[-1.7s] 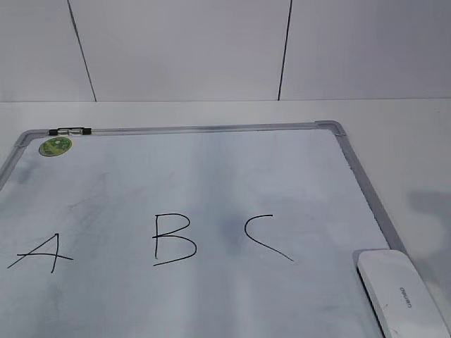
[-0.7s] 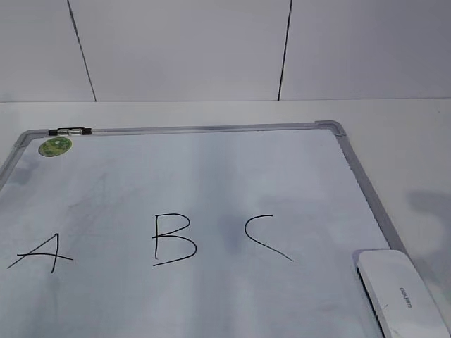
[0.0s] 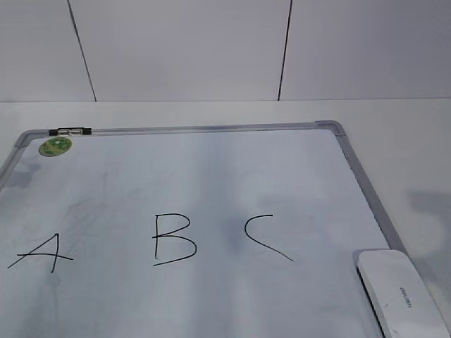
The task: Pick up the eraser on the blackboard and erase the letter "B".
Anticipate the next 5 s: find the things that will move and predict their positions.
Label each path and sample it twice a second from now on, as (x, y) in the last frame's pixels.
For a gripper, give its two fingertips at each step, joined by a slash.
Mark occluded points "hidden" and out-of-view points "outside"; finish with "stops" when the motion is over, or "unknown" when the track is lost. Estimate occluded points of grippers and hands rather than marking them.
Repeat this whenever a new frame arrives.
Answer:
black robot gripper: outside outside outside outside (404, 311)/(450, 305) (400, 291)/(450, 287) (385, 289)/(446, 287) (372, 305)/(439, 300) (371, 310)/(436, 303) stops

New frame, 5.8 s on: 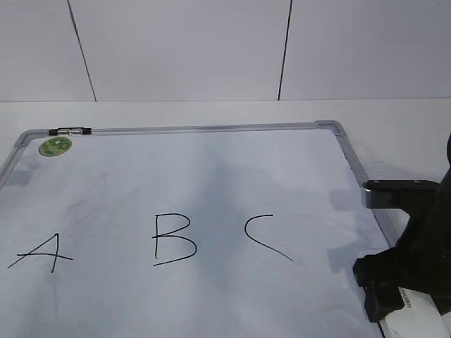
white board eraser: (404, 299) (404, 299) (406, 300) (405, 293) (394, 229) (306, 210) (222, 217) (181, 246) (174, 257) (173, 254) (186, 239)
black robot gripper: (373, 322)/(441, 314) (373, 320)/(441, 312) (375, 320)/(444, 312) (374, 309)/(442, 300) (361, 238)/(430, 226) (275, 220)/(336, 197) (195, 229)/(248, 203) (156, 262)/(207, 232) (149, 275)/(199, 242) (150, 273)/(198, 240) (163, 255)/(210, 227)

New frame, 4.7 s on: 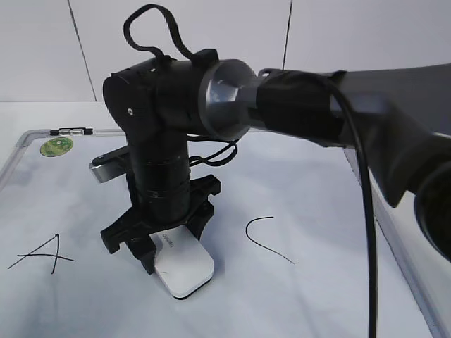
white board eraser: (173, 254) (193, 231) (206, 220) (186, 233) (160, 255) (148, 267) (147, 268) (167, 244) (199, 215) (195, 216) (154, 249)
black robot gripper: (150, 273)/(198, 240) (170, 245)/(216, 220) (182, 232)/(228, 210) (163, 251)/(208, 220) (135, 274)/(184, 240) (121, 289)/(171, 251) (120, 291)/(170, 251) (142, 263)/(189, 230) (176, 228)/(220, 203) (173, 231)/(216, 204) (130, 270)/(176, 234)

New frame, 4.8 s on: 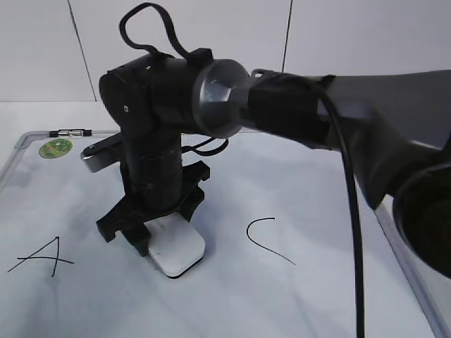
white board eraser: (166, 237) (129, 273) (123, 279) (159, 245) (196, 214) (215, 185) (265, 174) (336, 181) (356, 189) (371, 184) (373, 190)
black robot gripper: (144, 256)/(188, 223) (103, 298)/(152, 257) (97, 306)/(146, 262) (134, 265)/(180, 230) (173, 227)/(217, 202) (192, 196)/(236, 174) (239, 183)/(288, 163) (308, 189)/(362, 171) (328, 198)/(384, 184) (344, 191)/(400, 182) (347, 198)/(401, 189)

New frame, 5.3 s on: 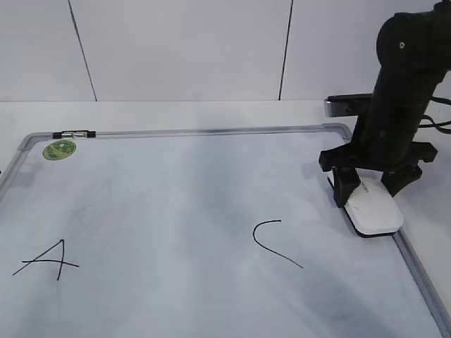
black robot gripper: (340, 207)/(392, 196) (339, 205)/(391, 195) (338, 202)/(391, 193) (339, 207)/(391, 199) (339, 211)/(390, 203) (339, 212)/(391, 203) (339, 212)/(391, 203) (338, 203)/(389, 195) (335, 186)/(386, 180) (335, 164)/(383, 161) (338, 141)/(387, 140)

